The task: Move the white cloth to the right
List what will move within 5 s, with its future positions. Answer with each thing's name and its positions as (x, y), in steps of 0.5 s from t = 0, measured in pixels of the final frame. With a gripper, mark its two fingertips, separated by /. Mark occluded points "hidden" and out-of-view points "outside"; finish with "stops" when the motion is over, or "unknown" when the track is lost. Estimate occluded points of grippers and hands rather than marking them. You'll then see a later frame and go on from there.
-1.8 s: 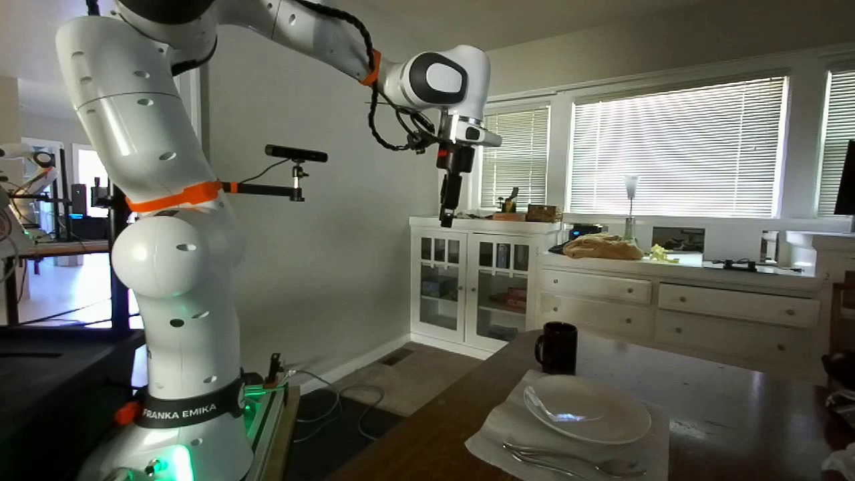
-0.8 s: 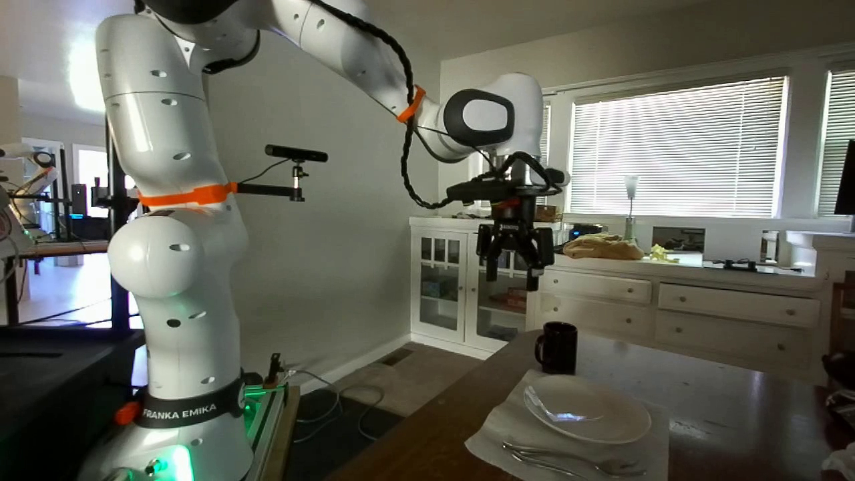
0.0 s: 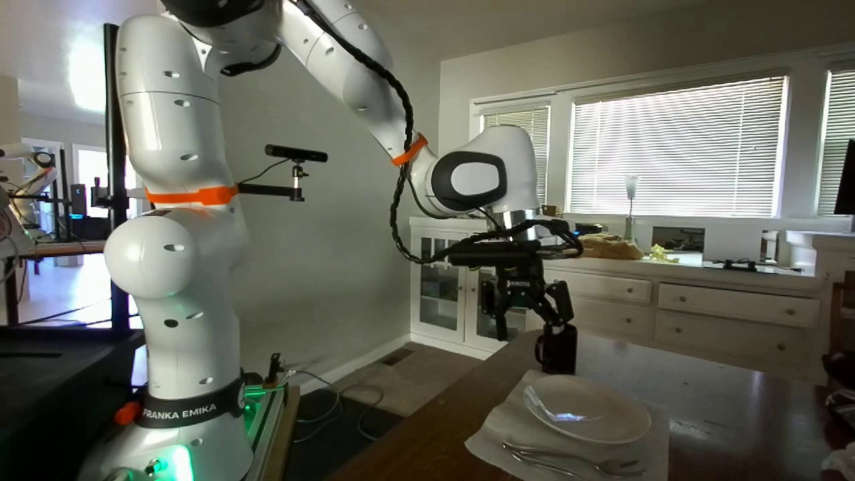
gripper: (553, 348)/(505, 341) (558, 358)/(512, 353) (521, 414)/(504, 409) (521, 443)/(520, 443) (532, 450)/(532, 449) (534, 452)/(534, 452) (538, 463)/(538, 463) (546, 480)/(545, 480) (553, 477)/(552, 477) (554, 479)/(553, 478) outside

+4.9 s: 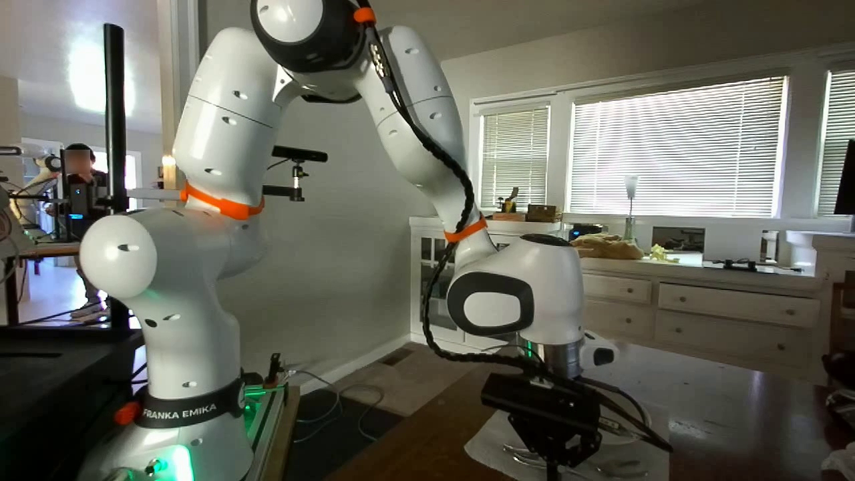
white cloth: (577, 438) (576, 444) (572, 449) (568, 454) (564, 460) (559, 467) (555, 472) (553, 473) stops
white plate: (586, 410) (585, 415) (581, 420) (577, 427) (572, 434) (567, 442) (562, 449) (561, 451) (559, 453) stops

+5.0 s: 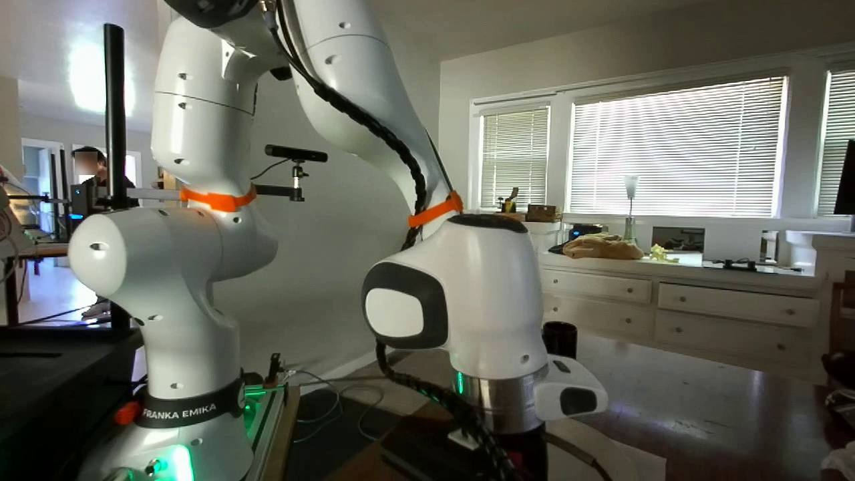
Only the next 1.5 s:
gripper: outside outside (543, 374)/(506, 352) (514, 303)/(505, 299)

